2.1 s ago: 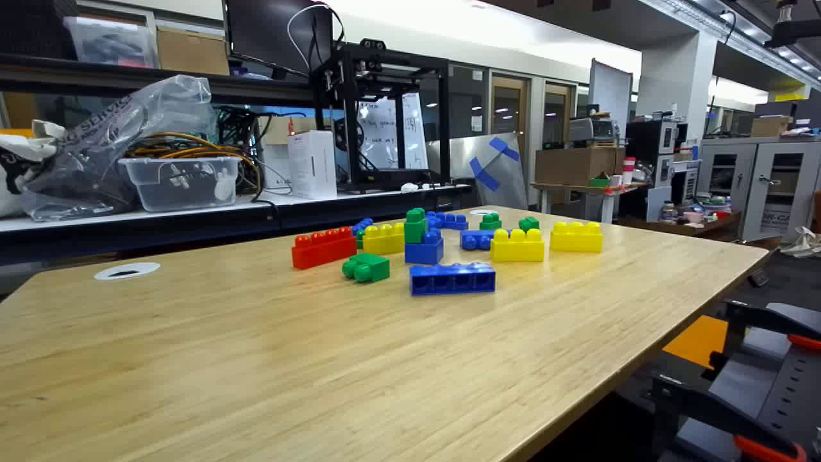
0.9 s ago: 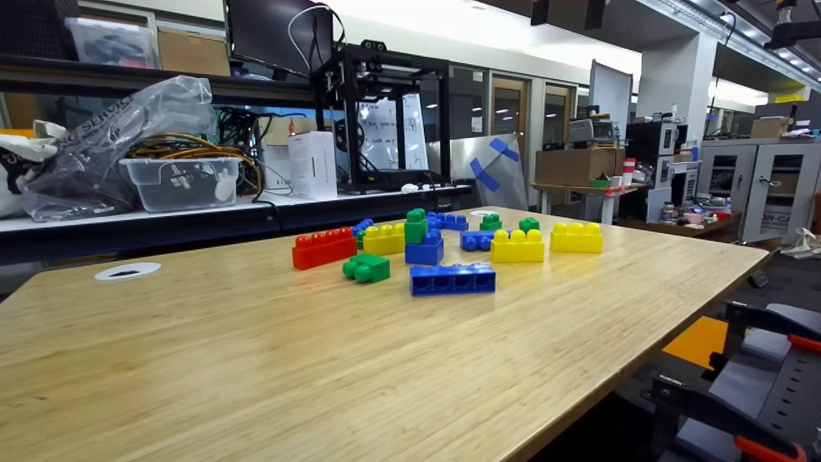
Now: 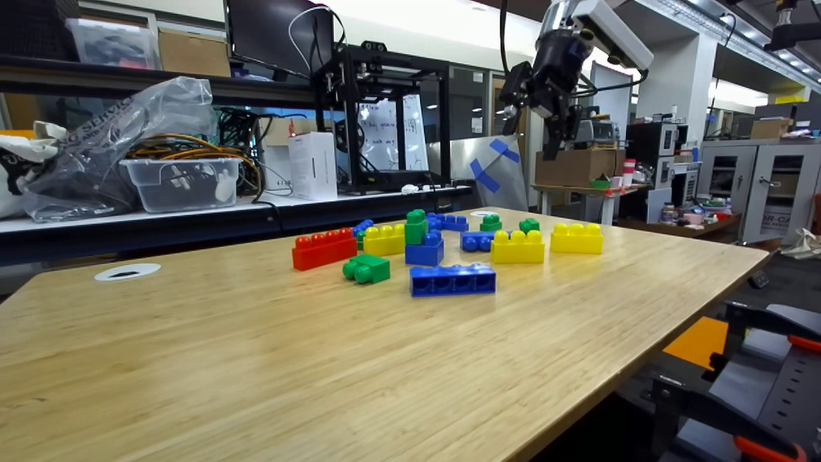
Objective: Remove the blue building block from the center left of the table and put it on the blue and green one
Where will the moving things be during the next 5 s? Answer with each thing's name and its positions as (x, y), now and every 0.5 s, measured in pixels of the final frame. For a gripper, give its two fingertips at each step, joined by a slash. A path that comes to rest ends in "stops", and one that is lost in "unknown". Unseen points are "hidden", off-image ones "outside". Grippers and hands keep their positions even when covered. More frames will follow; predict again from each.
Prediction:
gripper: (547, 157)/(511, 134) (547, 201)/(511, 175) (544, 212)/(507, 186) (544, 214)/(507, 188) (551, 238)/(513, 215) (539, 243)/(503, 218) (529, 252)/(495, 224) (516, 257)/(483, 227) (501, 258)/(469, 226) (496, 267)/(464, 233) (498, 275)/(466, 238)

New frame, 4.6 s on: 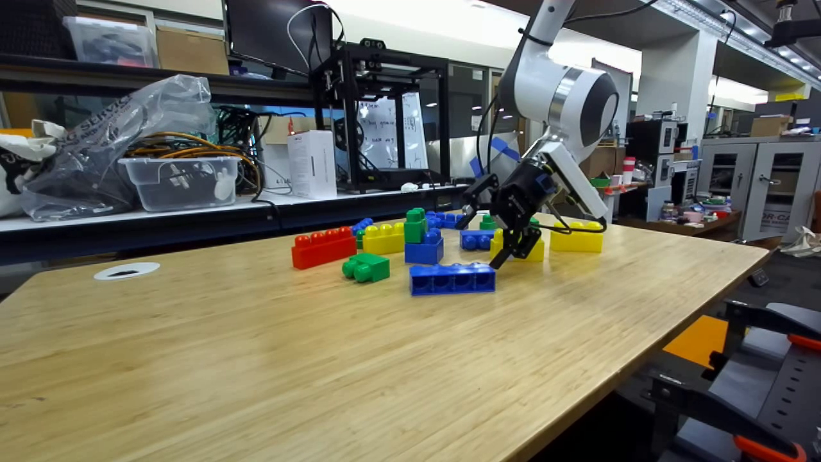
gripper: (495, 268)/(464, 233) (499, 277)/(468, 240) (496, 277)/(467, 239) (490, 271)/(462, 233) (487, 271)/(458, 235) (488, 273)/(459, 239) (488, 273)/(458, 240) (483, 271)/(453, 238) (484, 277)/(453, 246) (481, 277)/(455, 251) (468, 275)/(458, 266)

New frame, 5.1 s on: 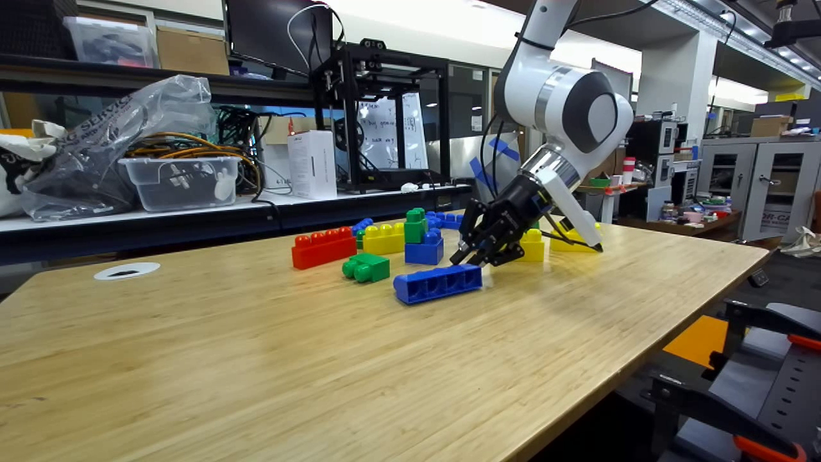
gripper: (467, 274)/(458, 266) (460, 268)/(460, 268) (462, 268)/(462, 268) (466, 247)/(466, 247) (483, 254)/(467, 243) (489, 250)/(454, 236) (482, 252)/(445, 244) (465, 244)/(425, 241) (461, 246)/(420, 248) (465, 255)/(423, 259) (467, 261)/(425, 266)

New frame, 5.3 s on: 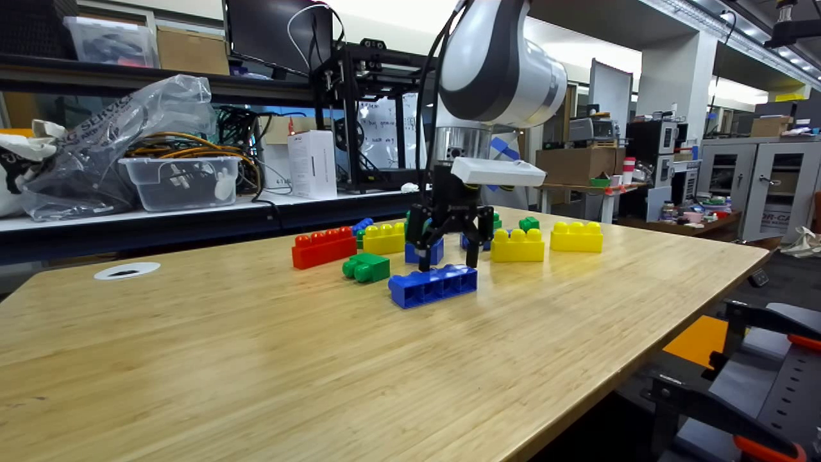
gripper: (468, 265)/(426, 270) (469, 266)/(428, 272) (470, 266)/(429, 273) (472, 267)/(430, 273) (458, 266)/(430, 270) (457, 264)/(430, 267) (457, 227)/(430, 227) (460, 229)/(433, 228) (488, 238)/(457, 239) (518, 226)/(507, 231) (511, 207)/(522, 210)

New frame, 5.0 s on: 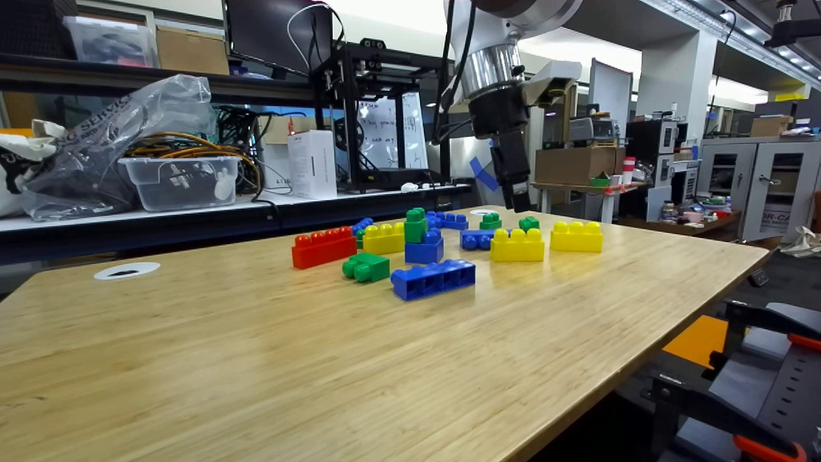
gripper: (511, 207)/(522, 210) (509, 209)/(521, 211) (509, 209)/(521, 211) (509, 209)/(521, 211) (509, 209)/(522, 211) (487, 192)/(499, 196) (468, 194)/(491, 201) (462, 220)/(497, 230) (451, 230)/(488, 242) (447, 233)/(483, 246) (439, 249)/(474, 262)

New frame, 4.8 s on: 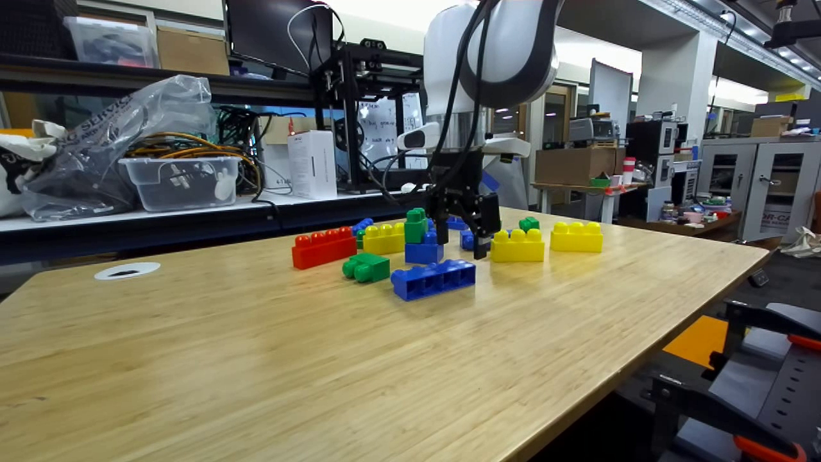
long blue building block: (432, 280) (432, 280) (432, 280) (432, 279) (428, 264) (426, 229) (435, 210) (449, 212) (465, 221) (479, 226) (487, 234)
gripper: (442, 243)/(478, 256) (438, 255)/(474, 268) (441, 258)/(474, 270) (444, 263)/(468, 272) (443, 254)/(466, 263) (446, 214)/(462, 224) (463, 195)/(473, 206) (484, 188)/(489, 205) (502, 202)/(503, 225) (508, 206)/(505, 233) (513, 215)/(510, 243)

